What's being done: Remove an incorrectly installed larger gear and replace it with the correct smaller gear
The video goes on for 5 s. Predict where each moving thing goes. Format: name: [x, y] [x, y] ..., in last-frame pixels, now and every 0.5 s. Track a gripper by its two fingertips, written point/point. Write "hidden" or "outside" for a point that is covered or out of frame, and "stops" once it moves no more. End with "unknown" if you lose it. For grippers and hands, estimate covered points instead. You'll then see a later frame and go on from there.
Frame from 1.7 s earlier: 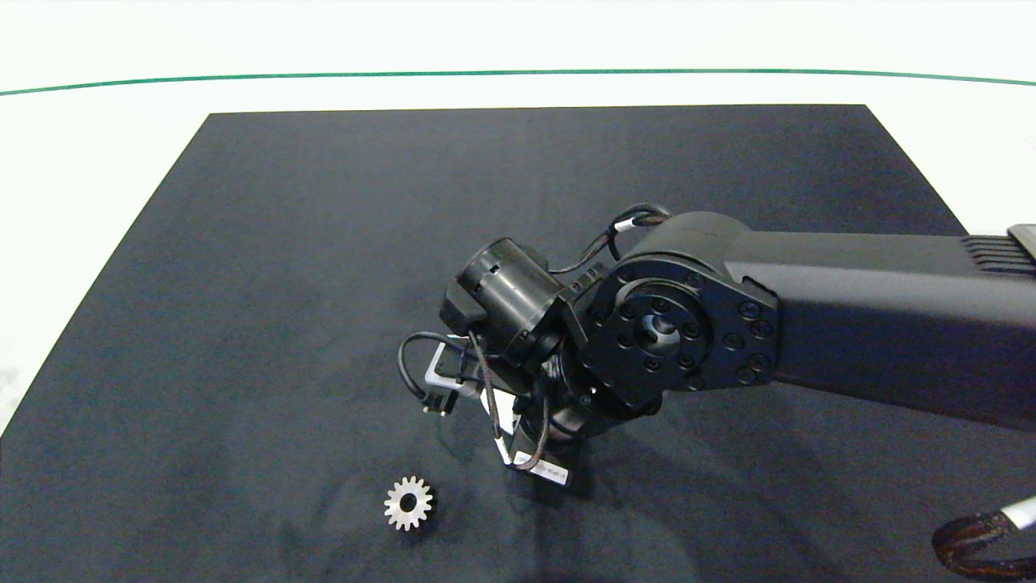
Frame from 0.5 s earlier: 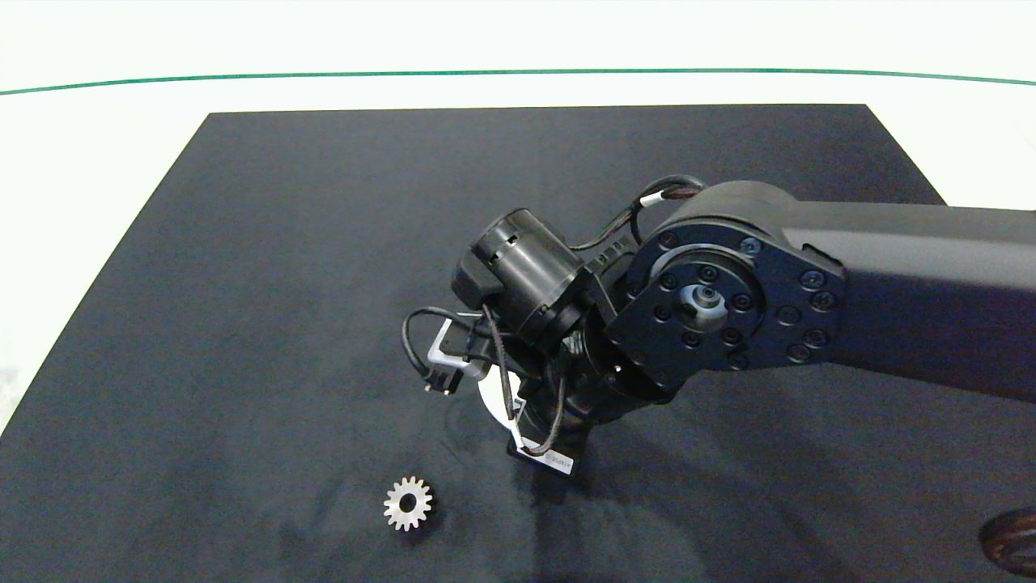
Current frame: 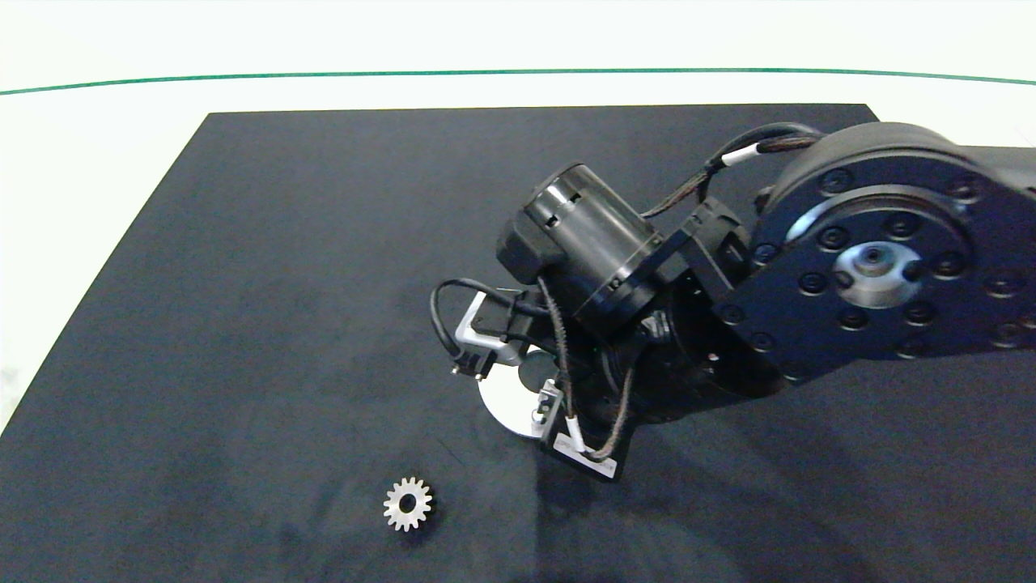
larger silver gear: [563, 403] [646, 449] [709, 485] stops
robot's left gripper: outside outside outside outside outside outside/[51, 424] [97, 429]/[236, 411] [264, 473]/[386, 476] [337, 497]/[451, 508] [346, 487]/[453, 494] [346, 504]/[446, 511]
robot's right gripper: [562, 401]/[562, 401] [671, 460]/[671, 460] [701, 474]/[701, 474] [685, 534]/[721, 437] [682, 524]/[720, 427] [743, 428]/[826, 371] [842, 383]/[956, 355] [881, 364]/[1004, 342] stops

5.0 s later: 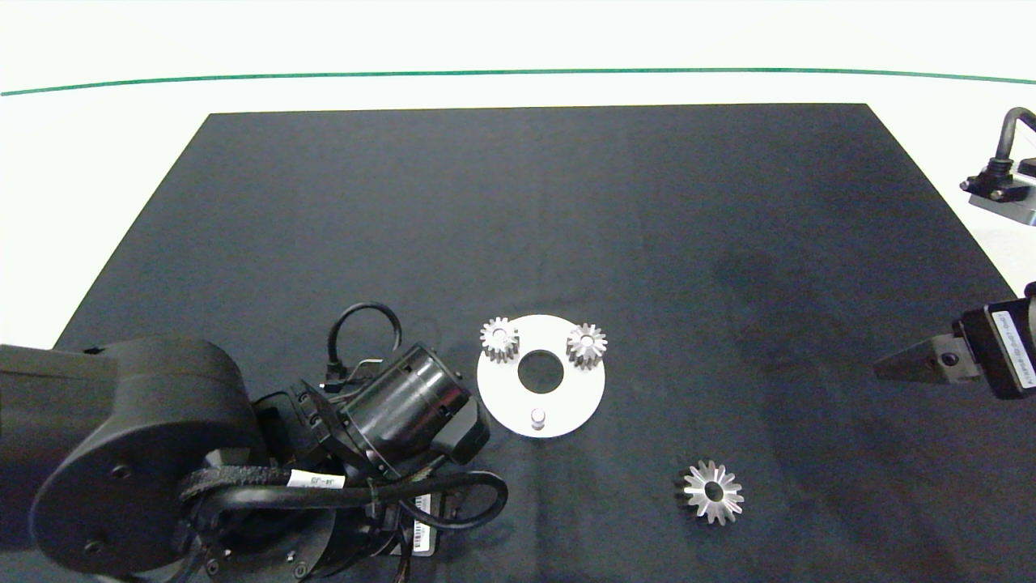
robot's left gripper: [346, 504]/[446, 511] [359, 509]/[440, 514] [367, 506]/[433, 510] [376, 507]/[425, 510] [384, 512]/[418, 514] [393, 511]/[409, 512] [406, 476]/[421, 478] [463, 445]/[479, 448] [525, 441]/[541, 446] [544, 416]/[559, 421] [547, 420]/[562, 424]
robot's right gripper: [884, 362]/[1008, 341] [884, 361]/[1008, 340] [878, 365]/[1001, 342] [876, 365]/[998, 343] [873, 366]/[994, 344] [873, 361]/[995, 340] [901, 354]/[1027, 332] [995, 329]/outside [1010, 327]/outside [1028, 324]/outside outside

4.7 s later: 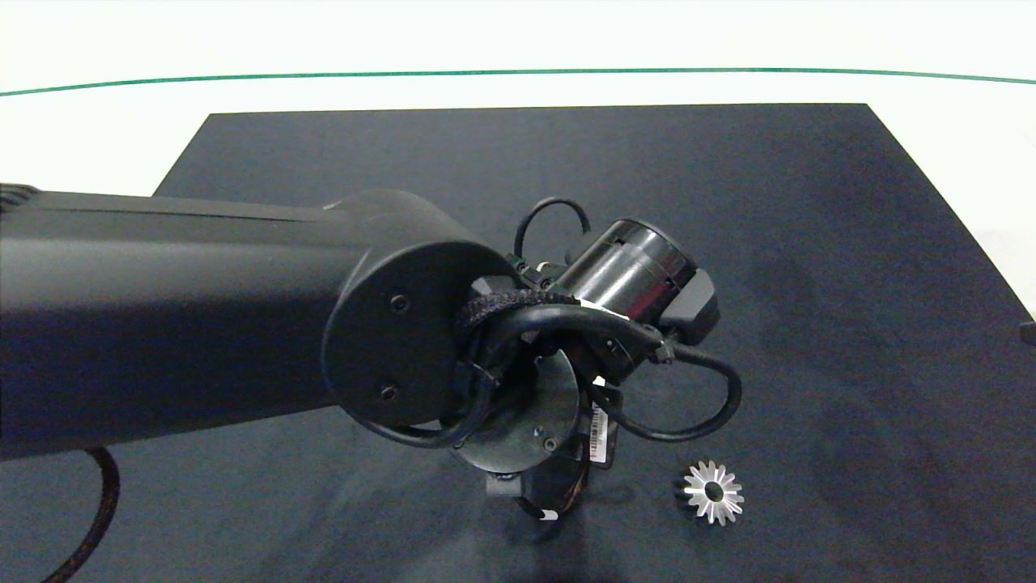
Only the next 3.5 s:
robot's left gripper: [544, 414]/[558, 418] [549, 423]/[563, 427] [542, 413]/[556, 417] [540, 421]/[554, 425] [531, 414]/[545, 418] [491, 404]/[590, 432] [487, 400]/[588, 427] [321, 363]/[440, 376]
robot's right gripper: outside outside [1033, 326]/outside [1031, 326]/outside [1028, 328]/outside [1027, 328]/outside [1024, 330]/outside [1005, 341]/outside

